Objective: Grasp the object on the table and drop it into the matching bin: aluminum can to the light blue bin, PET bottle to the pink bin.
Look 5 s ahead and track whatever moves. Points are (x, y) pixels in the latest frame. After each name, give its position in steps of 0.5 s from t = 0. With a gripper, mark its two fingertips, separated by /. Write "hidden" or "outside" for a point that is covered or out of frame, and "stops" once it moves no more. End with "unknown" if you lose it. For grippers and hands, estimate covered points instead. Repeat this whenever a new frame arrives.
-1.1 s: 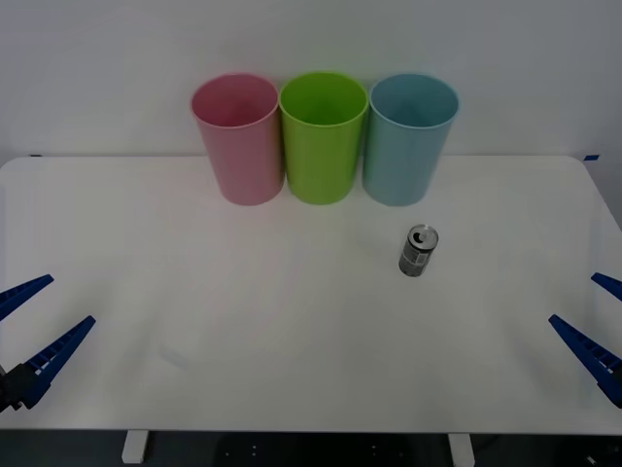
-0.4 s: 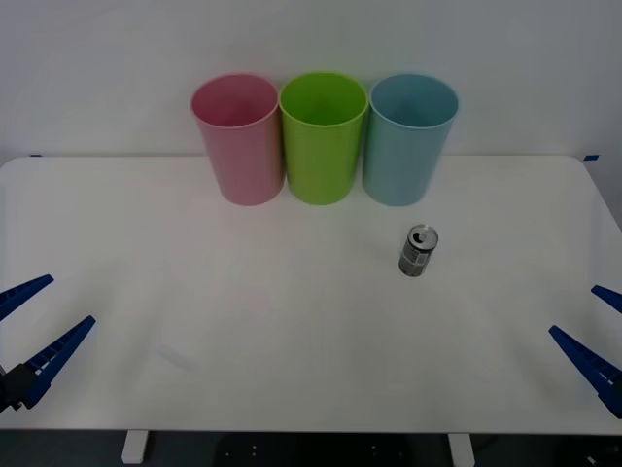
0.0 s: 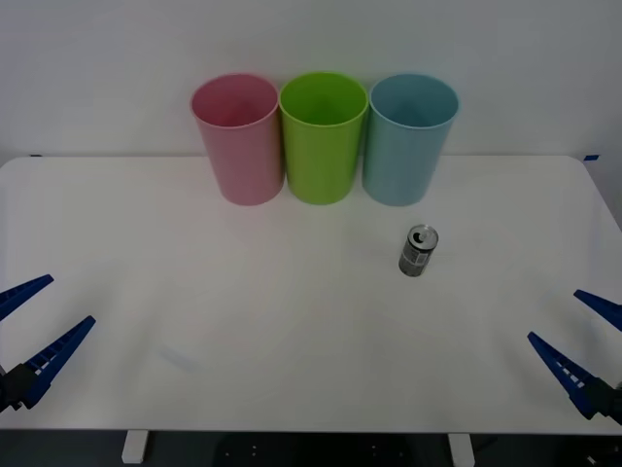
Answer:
black aluminum can: (418, 250) (418, 250) (418, 250) (418, 250) (418, 250) (418, 250) (417, 249) (417, 249) (421, 247) (440, 236) (469, 215)
robot's right gripper: (538, 334)/(579, 296) (498, 328)/(543, 293) (455, 308)/(500, 278) (422, 291)/(465, 265) (401, 275)/(445, 253) (391, 260)/(435, 239) (390, 255)/(429, 237) (407, 247)/(413, 244) (409, 243)/(411, 242) (429, 232)/(431, 231) (455, 210)/(458, 209)

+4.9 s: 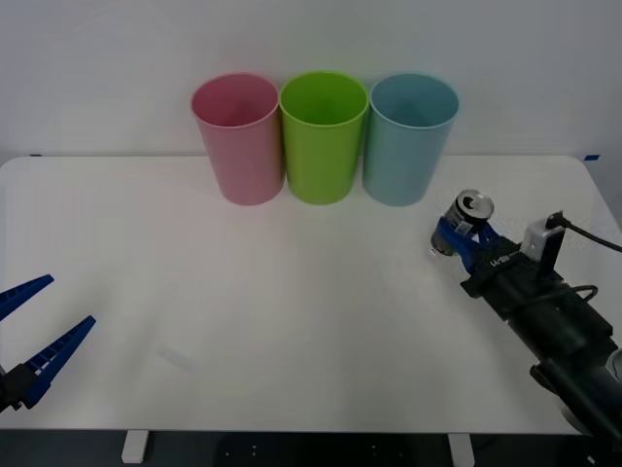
black aluminum can: (463, 223) (486, 195) (521, 145) (509, 98) (464, 59) (446, 47) (444, 44) hidden hidden hidden hidden
robot's right gripper: (450, 215)/(452, 214) (471, 187)/(473, 186) (503, 136)/(506, 135) (503, 91)/(505, 90) (447, 53)/(450, 53) (433, 43)/(435, 42) (424, 40)/(444, 39) (413, 46)/(462, 41) (438, 76)/(487, 65) (485, 173)/(532, 144) (532, 265)/(572, 223)

